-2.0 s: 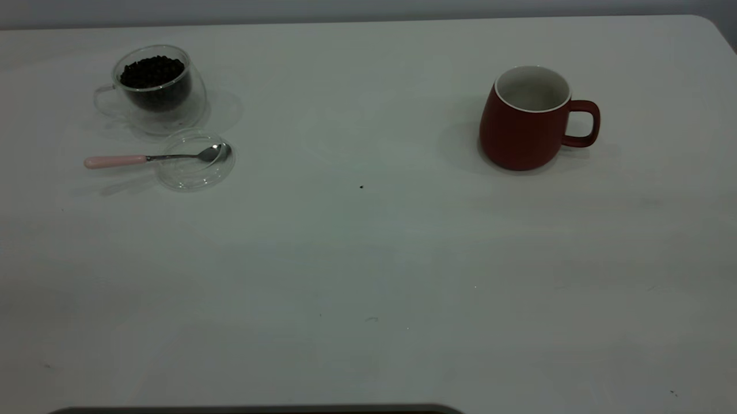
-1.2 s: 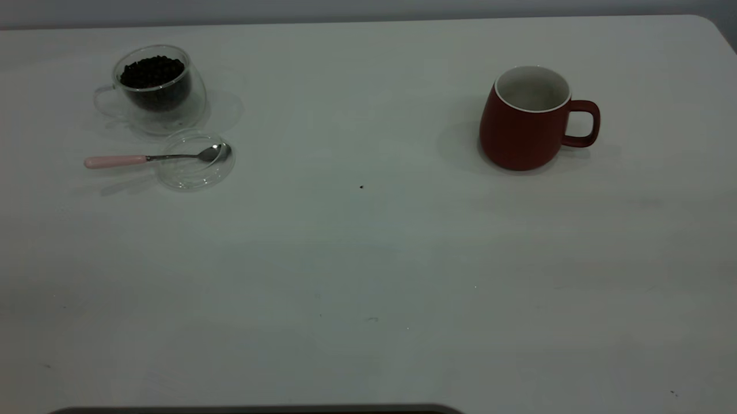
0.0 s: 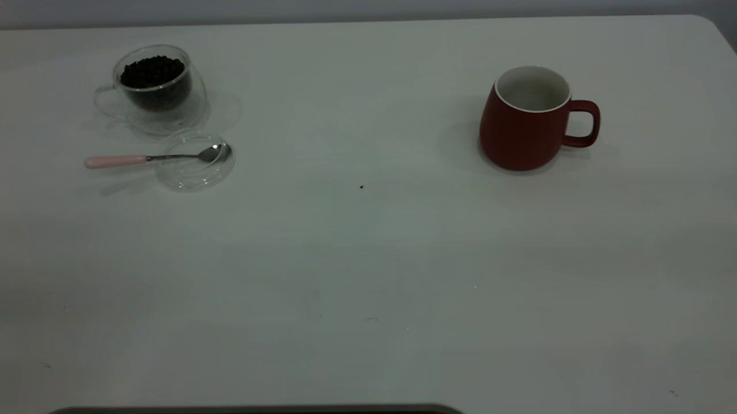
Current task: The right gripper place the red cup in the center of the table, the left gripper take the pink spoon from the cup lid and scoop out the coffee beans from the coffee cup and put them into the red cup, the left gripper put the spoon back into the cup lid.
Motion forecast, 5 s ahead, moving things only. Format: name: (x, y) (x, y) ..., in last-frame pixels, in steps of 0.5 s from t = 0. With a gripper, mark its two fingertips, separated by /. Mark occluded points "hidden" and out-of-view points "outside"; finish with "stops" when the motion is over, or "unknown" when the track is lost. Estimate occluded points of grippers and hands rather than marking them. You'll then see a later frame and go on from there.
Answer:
red cup: (533, 118) (533, 118) (533, 118) (533, 118) (501, 116) (415, 113) (355, 117) stops
robot's right gripper: outside outside (665, 29)/outside (598, 118)/(595, 77) (552, 145)/(554, 107) (441, 130)/(446, 91) (389, 127)/(396, 88) (453, 106)/(482, 105) outside outside outside

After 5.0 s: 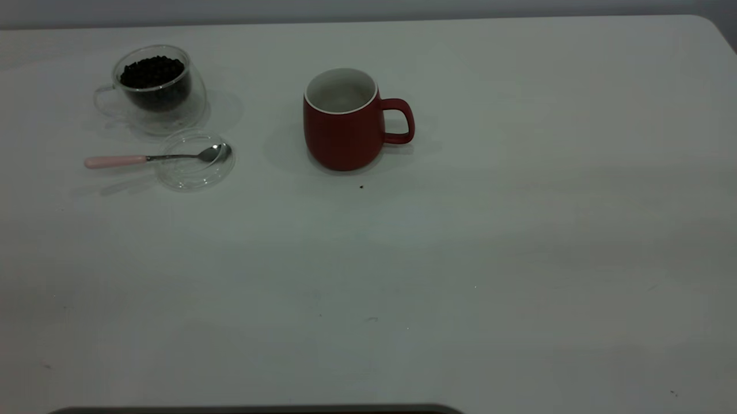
robot's left gripper: outside outside outside outside outside outside outside (13, 156)/(31, 130) (51, 180)/(73, 147) (84, 184)/(103, 154) (118, 181)/(135, 150)

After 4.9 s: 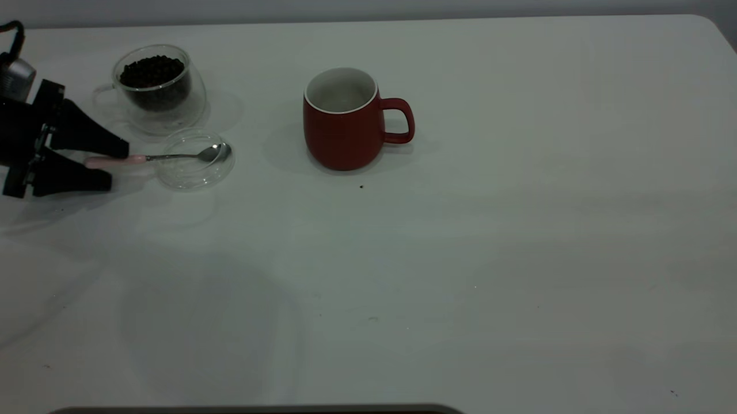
pink-handled spoon: (158, 158) (158, 158) (152, 151) (142, 139) (124, 96) (94, 32) (83, 43) (90, 65) (100, 67) (104, 76) (105, 79)
robot's left gripper: (114, 183)/(131, 152) (120, 179)/(134, 152) (125, 165)/(128, 157) (99, 149)/(101, 141) (85, 114)/(86, 106) (45, 36)/(46, 28) (40, 50)/(42, 43) (53, 73)/(55, 68) (67, 73)/(69, 68) (70, 84)/(72, 79) (71, 86)/(74, 79)

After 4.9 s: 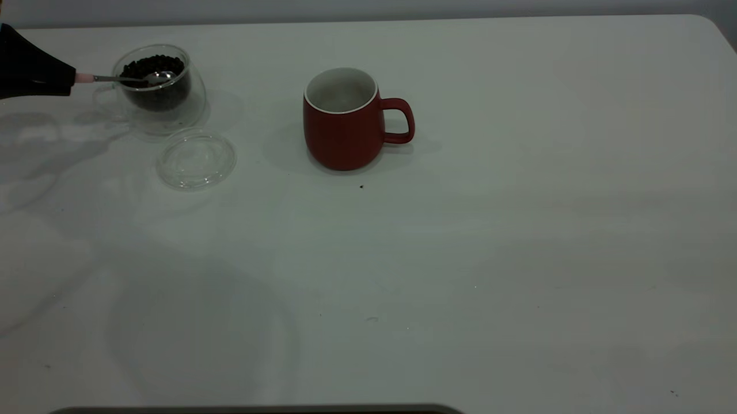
pink-handled spoon: (105, 78) (106, 80) (88, 77) (83, 67) (84, 51) (149, 49) (214, 48) (278, 47) (286, 52) (260, 33) (199, 86)
robot's left gripper: (71, 86)/(74, 79) (73, 87)/(75, 79) (52, 85)/(54, 76) (45, 75)/(46, 66) (46, 61)/(46, 52) (113, 46)/(113, 36) (213, 49)/(215, 40) (248, 53)/(250, 46) (255, 57)/(257, 55) (216, 33)/(218, 29) (87, 82)/(89, 76)

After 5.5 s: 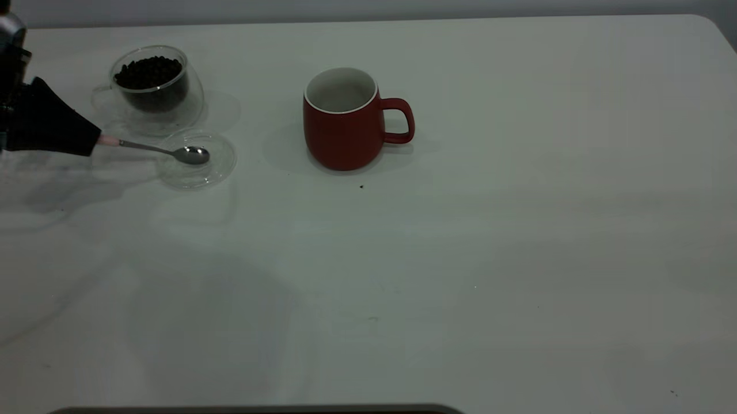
pink-handled spoon: (135, 145) (148, 151) (154, 158) (159, 158) stops
robot's left gripper: (95, 147)/(97, 141) (119, 162)/(122, 156) (116, 170)/(125, 151) (79, 149)/(88, 114) outside outside outside outside outside outside outside

